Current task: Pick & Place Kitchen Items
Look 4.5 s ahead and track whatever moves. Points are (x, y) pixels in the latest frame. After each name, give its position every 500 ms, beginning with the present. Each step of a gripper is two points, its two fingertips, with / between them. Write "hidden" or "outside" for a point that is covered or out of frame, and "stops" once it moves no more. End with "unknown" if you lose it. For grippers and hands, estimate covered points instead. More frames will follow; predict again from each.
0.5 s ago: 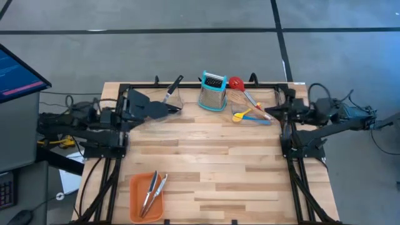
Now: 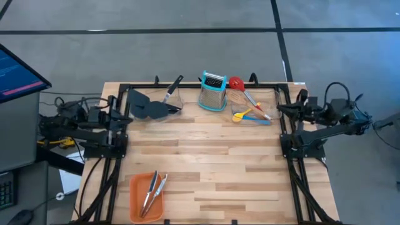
robot's left gripper: (136, 120)/(136, 120) (125, 119)/(125, 119) (138, 128)/(138, 129) (154, 139)/(154, 139) stops
robot's right gripper: (276, 107)/(276, 107) (282, 114)/(282, 114) (274, 123)/(274, 123) (255, 137)/(255, 137) (252, 141)/(252, 141) stops

